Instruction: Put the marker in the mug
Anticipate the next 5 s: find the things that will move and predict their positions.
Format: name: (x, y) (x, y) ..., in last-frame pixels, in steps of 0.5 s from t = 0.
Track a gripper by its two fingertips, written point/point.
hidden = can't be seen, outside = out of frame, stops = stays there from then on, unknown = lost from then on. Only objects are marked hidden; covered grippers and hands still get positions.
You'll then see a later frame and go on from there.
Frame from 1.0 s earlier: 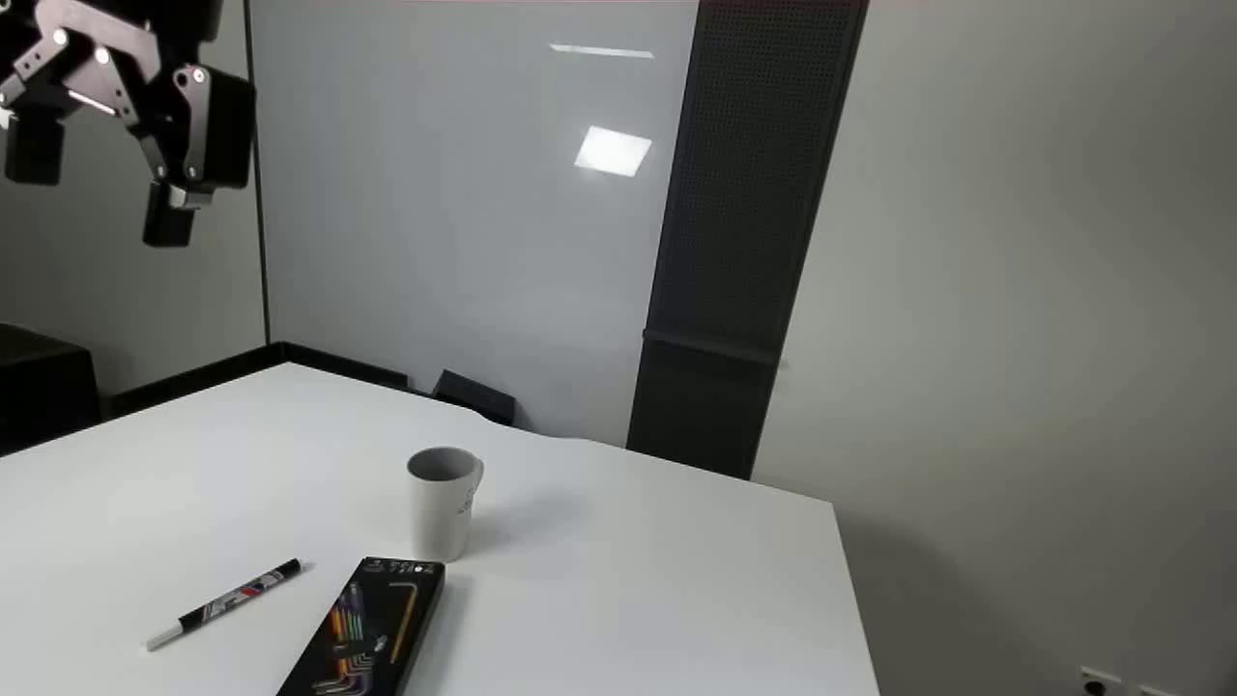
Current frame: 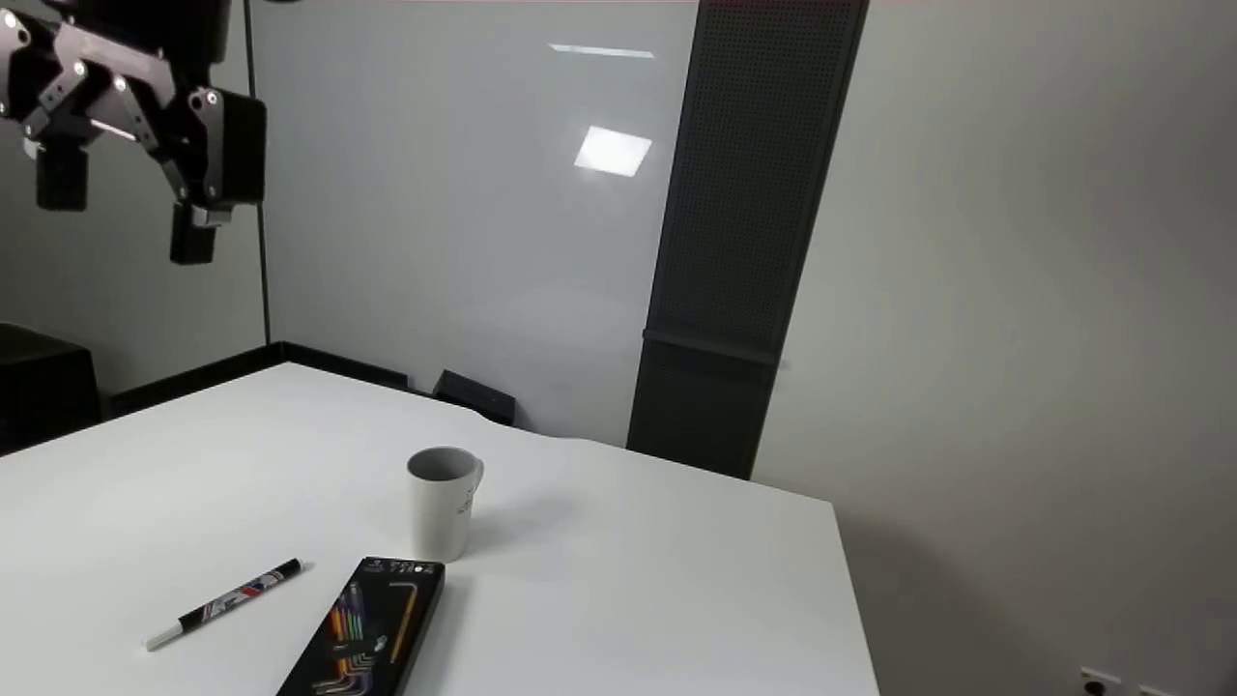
black and white marker: (224, 603) (224, 603) (224, 603) (224, 603) (224, 603) (224, 603) (224, 603) (225, 604) (226, 605) (228, 607) (262, 570)
black two-finger gripper: (60, 207)/(191, 261) (125, 311)/(226, 351) (164, 400)/(239, 438) (178, 469)/(236, 508) (177, 520)/(224, 560) (164, 557)/(205, 602) (152, 595)/(185, 644) (151, 611)/(177, 653) (153, 620)/(173, 651) (156, 629)/(169, 648) (198, 588)/(209, 604)

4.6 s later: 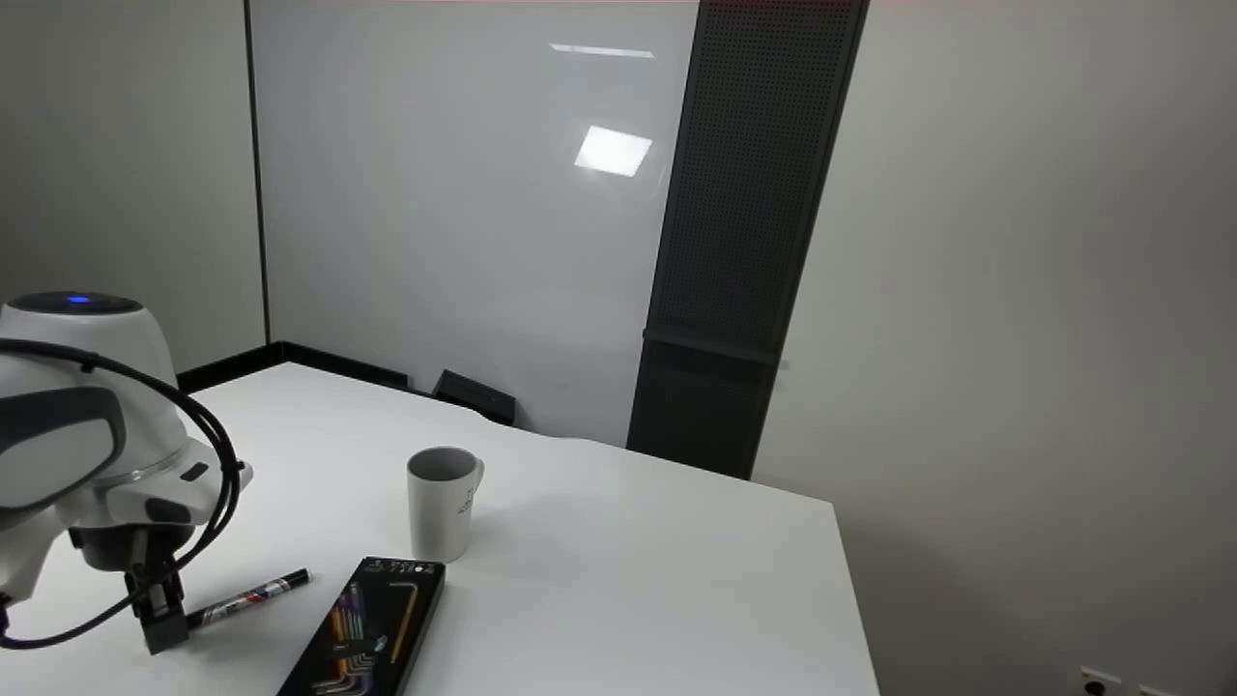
black and white marker: (228, 607) (271, 560) (313, 514) (343, 478) (346, 453) (354, 425) (368, 400) (391, 418) (417, 450) (430, 496) (437, 512)
black two-finger gripper: (157, 630)/(168, 648) (209, 578)/(219, 593) (261, 526)/(270, 538) (292, 480)/(297, 493) (299, 443)/(301, 457) (311, 404)/(313, 418) (327, 371)/(330, 386) (353, 386)/(356, 401) (385, 416)/(387, 431) (388, 433)/(375, 461) (381, 404)/(373, 450)

